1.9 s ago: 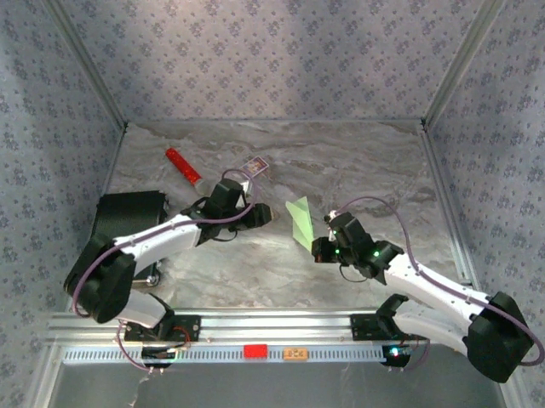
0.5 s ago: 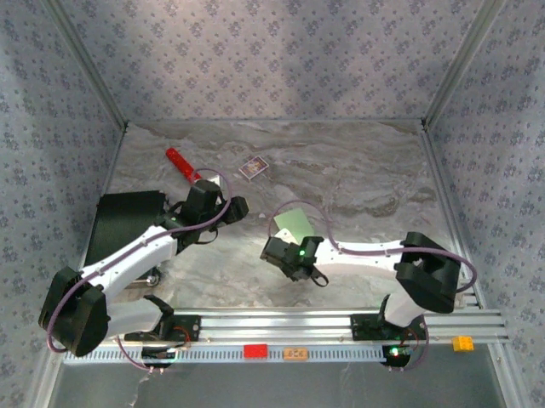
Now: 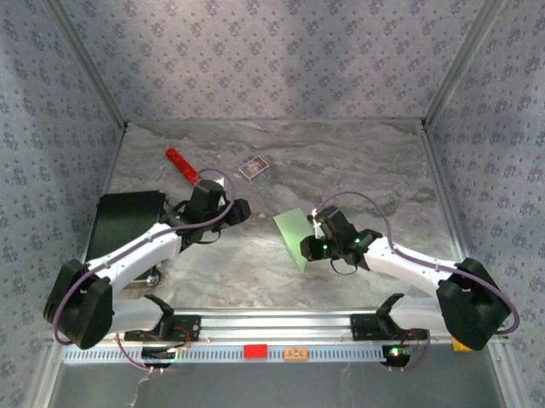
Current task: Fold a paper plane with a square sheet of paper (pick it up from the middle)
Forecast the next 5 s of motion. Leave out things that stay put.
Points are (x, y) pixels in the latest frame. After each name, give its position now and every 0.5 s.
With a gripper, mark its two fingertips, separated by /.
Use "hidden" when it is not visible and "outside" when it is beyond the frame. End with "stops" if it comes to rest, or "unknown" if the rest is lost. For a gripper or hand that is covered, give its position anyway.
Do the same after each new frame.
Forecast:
robot's left gripper: (235, 213)/(247, 209) (240, 215)/(251, 211) (242, 217)/(252, 213) (252, 221)/(259, 218) (268, 227)/(273, 225) (286, 228)/(290, 227) (293, 231)/(295, 230) (290, 236)/(291, 235) stops
robot's right gripper: (302, 248)/(305, 248) (297, 249)/(300, 249) (296, 253)/(298, 253) (294, 252)/(296, 253) (295, 249)/(297, 251) (313, 242)/(318, 246) (313, 247)/(319, 252) (309, 242)/(316, 249) (305, 242)/(312, 249) (303, 240)/(309, 246) (300, 250)/(306, 256)

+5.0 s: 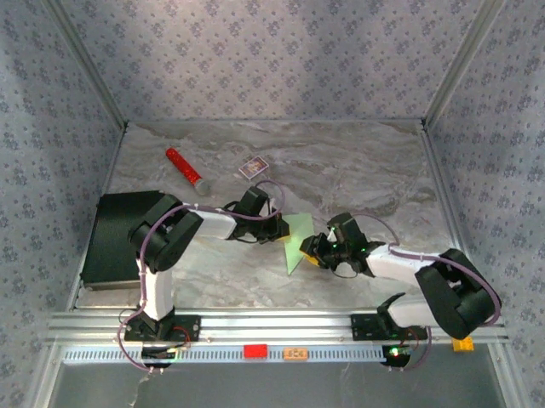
robot's right gripper: (300, 250)/(306, 256) (298, 251)/(305, 258) (299, 247)/(306, 254) (301, 244)/(307, 251) (301, 237)/(307, 244) (303, 236)/(306, 239) (306, 242)/(306, 242) (307, 242)/(308, 243) (303, 236)/(307, 240) (304, 233)/(309, 238) (304, 231)/(308, 236)

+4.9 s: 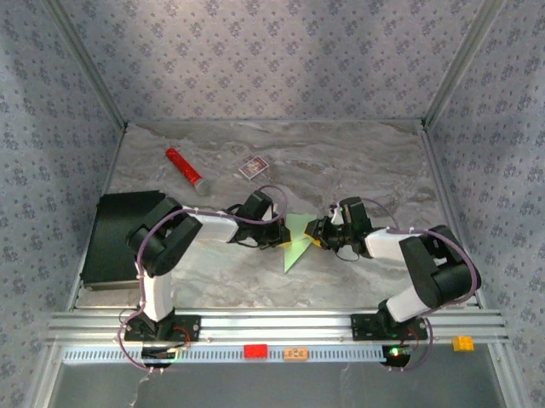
robot's left gripper: (291, 242)/(291, 242) (291, 242)/(291, 242) (291, 242)/(291, 241) (284, 234)/(289, 233) (285, 252)/(295, 257) (285, 250)/(295, 257) (287, 252)/(296, 260) (286, 252)/(294, 258) stops

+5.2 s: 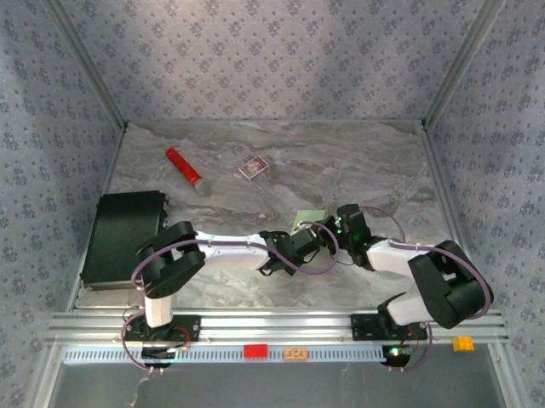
robot's right gripper: (309, 229)/(309, 230) (311, 229)/(313, 232) (325, 226)/(330, 234) (321, 233)/(327, 241) (314, 230)/(319, 237) (313, 231)/(314, 232) stops

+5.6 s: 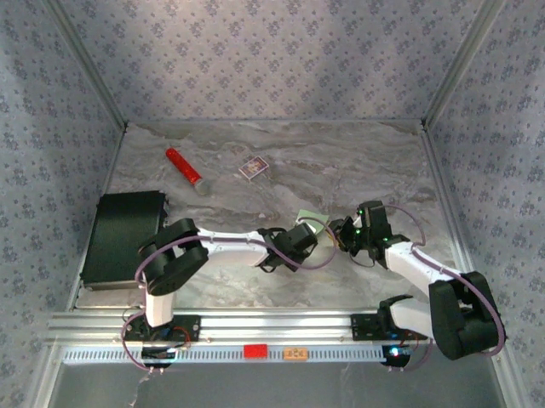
robot's right gripper: (326, 230)/(330, 236) (323, 232)/(327, 236) (315, 229)/(318, 232) (312, 233)/(315, 235) (312, 233)/(315, 234) (312, 230)/(314, 232) (306, 234)/(308, 235) (299, 232)/(301, 233) (296, 231)/(298, 232) (295, 231)/(297, 232) (291, 230)/(294, 232)

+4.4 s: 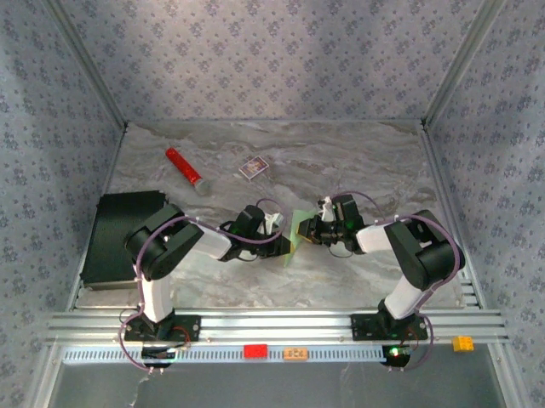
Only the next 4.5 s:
robot's left gripper: (292, 250)/(292, 250) (292, 250)/(292, 250) (292, 250)/(292, 250) (292, 250)/(293, 250) (290, 252)/(291, 251) (289, 253)/(290, 253) (287, 257)/(287, 257) (285, 259)/(286, 259) (282, 257)/(282, 257) (300, 248)/(300, 248)

